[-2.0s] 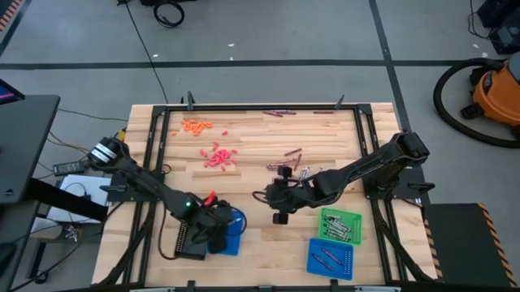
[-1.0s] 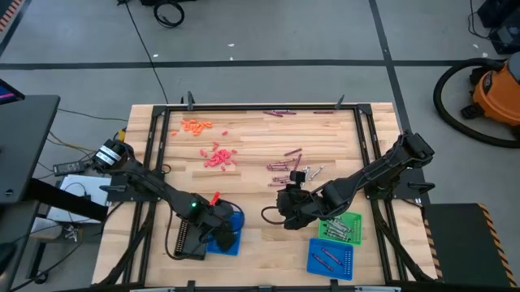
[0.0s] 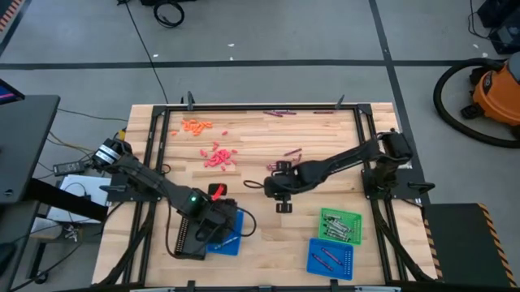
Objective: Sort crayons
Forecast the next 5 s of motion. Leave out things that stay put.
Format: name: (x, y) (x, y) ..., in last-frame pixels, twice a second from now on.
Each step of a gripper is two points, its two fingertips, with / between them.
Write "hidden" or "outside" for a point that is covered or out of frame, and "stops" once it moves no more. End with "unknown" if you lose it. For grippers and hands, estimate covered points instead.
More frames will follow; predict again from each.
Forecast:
robot's left gripper: (227, 210)/(227, 216) (235, 195)/(234, 200) (232, 191)/(231, 196) (227, 175)/(227, 180) (230, 173)/(231, 178) (235, 176)/(236, 187) (243, 179)/(244, 190) (246, 179)/(247, 191) (247, 181)/(247, 188) stops
robot's right gripper: (275, 193)/(275, 186) (276, 188)/(275, 181) (276, 189)/(275, 182) (275, 189)/(275, 183) (276, 188)/(276, 187) (272, 185)/(272, 184) (255, 186)/(255, 184) (250, 187)/(250, 185) (249, 187)/(249, 185) (249, 188)/(249, 186) (251, 190)/(252, 182)

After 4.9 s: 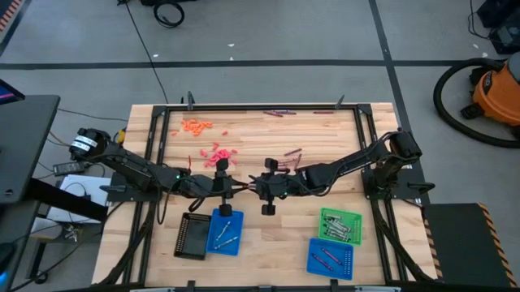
pink crayon: (251, 186) (248, 187) (221, 205) (194, 226) (182, 238) (186, 238) (194, 234) (200, 233) (200, 232) stops
robot's left gripper: (248, 185)/(248, 187) (244, 184)/(244, 186) (219, 195)/(219, 197) (187, 226)/(187, 228) (182, 232)/(182, 233) (183, 234)/(184, 236) (185, 231)/(186, 237) (186, 231)/(187, 237) (198, 219)/(198, 225) (207, 204)/(206, 211) (212, 194)/(211, 201)
robot's right gripper: (250, 190)/(250, 184) (262, 182)/(264, 173) (266, 180)/(268, 171) (268, 181)/(270, 172) (273, 194)/(273, 185) (268, 194)/(269, 185) (268, 194)/(269, 185) (268, 194)/(269, 185) (274, 186)/(275, 177) (284, 164)/(287, 157) (293, 154)/(296, 147)

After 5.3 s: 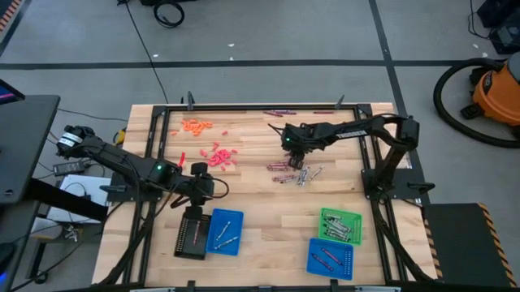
purple crayon: (292, 152) (292, 152) hidden hidden (261, 175) (253, 180) (249, 180) (249, 181) (251, 182) (254, 188) (263, 203)
robot's left gripper: (213, 192)/(212, 199) (213, 192)/(212, 199) (216, 192)/(215, 199) (228, 181)/(229, 191) (238, 170)/(240, 183) (242, 172)/(243, 185) (243, 173)/(244, 185) (246, 177)/(246, 184) (251, 182)/(251, 183) (251, 182)/(251, 183) (256, 189)/(256, 191)
robot's right gripper: (293, 153)/(295, 146) (293, 156)/(295, 150) (294, 157)/(294, 156) (288, 155)/(288, 153) (265, 174)/(265, 172) (251, 182)/(251, 180) (246, 182)/(246, 180) (246, 183)/(246, 181) (247, 186)/(247, 184) (250, 187)/(250, 180) (283, 181)/(285, 174)

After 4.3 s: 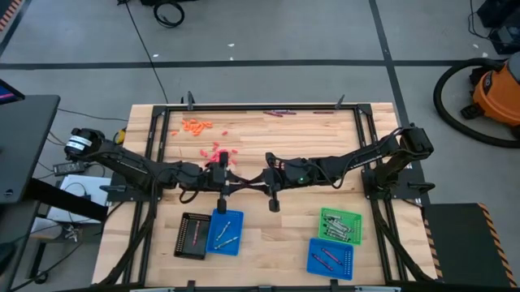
purple crayon: (251, 182) (259, 197) (268, 211) (282, 227) (304, 245) (313, 253) (312, 255) stops
robot's left gripper: (251, 182)/(251, 183) (252, 182)/(252, 183) (269, 205)/(268, 207) (292, 228)/(292, 230) (314, 246)/(314, 248) (322, 252)/(320, 255) (318, 248)/(314, 256) (301, 242)/(298, 247) (291, 233)/(289, 236) (273, 219)/(272, 221) (263, 197)/(262, 199)
robot's right gripper: (247, 187)/(247, 184) (265, 185)/(265, 176) (302, 179)/(305, 172) (313, 174)/(317, 167) (313, 173)/(317, 166) (308, 174)/(312, 167) (307, 174)/(311, 167) (307, 178)/(311, 171) (308, 183)/(311, 176) stops

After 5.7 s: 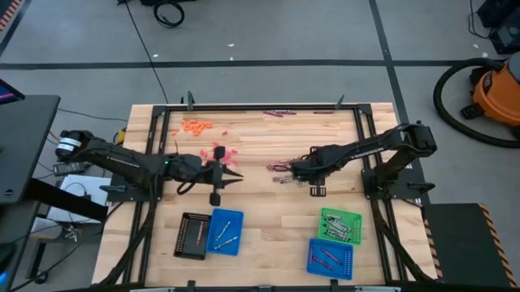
white crayon: hidden hidden hidden hidden hidden hidden hidden (261, 186) (259, 187) (257, 186) (248, 194)
robot's left gripper: (243, 176)/(243, 179) (243, 171)/(243, 182) (243, 171)/(242, 182) (243, 172)/(242, 183) (243, 169)/(243, 181) (249, 173)/(249, 185) (256, 178)/(255, 190) (258, 177)/(257, 190) (259, 176)/(258, 187) (258, 181)/(258, 182) (249, 190)/(248, 192)
robot's right gripper: (314, 178)/(314, 171) (317, 176)/(316, 168) (320, 179)/(320, 173) (318, 178)/(318, 177) (306, 175)/(306, 174) (277, 179)/(277, 178) (265, 186)/(265, 185) (261, 187)/(261, 185) (258, 187)/(258, 186) (258, 188)/(258, 185) (263, 196)/(263, 189)

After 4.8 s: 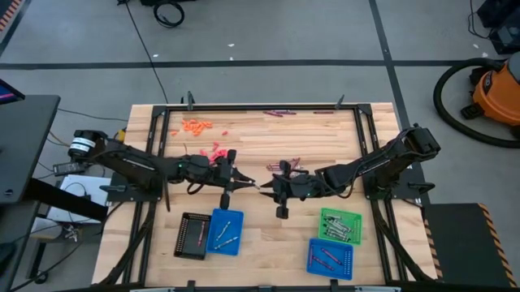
white crayon: (255, 186) (236, 207) (225, 223) (226, 231) (228, 234) stops
robot's left gripper: (255, 183)/(255, 184) (240, 206)/(239, 208) (227, 223)/(227, 225) (227, 227)/(227, 228) (227, 225)/(228, 229) (227, 224)/(229, 231) (231, 211)/(230, 219) (219, 187)/(217, 196) (218, 171)/(217, 180) (219, 161)/(220, 170) (219, 166)/(219, 175)
robot's right gripper: (260, 193)/(261, 187) (268, 195)/(268, 189) (271, 193)/(272, 186) (270, 189)/(270, 182) (269, 186)/(269, 179) (269, 184)/(270, 177) (276, 175)/(277, 169) (284, 166)/(286, 160) (287, 166)/(288, 160) (294, 164)/(295, 158) (299, 166)/(301, 160)

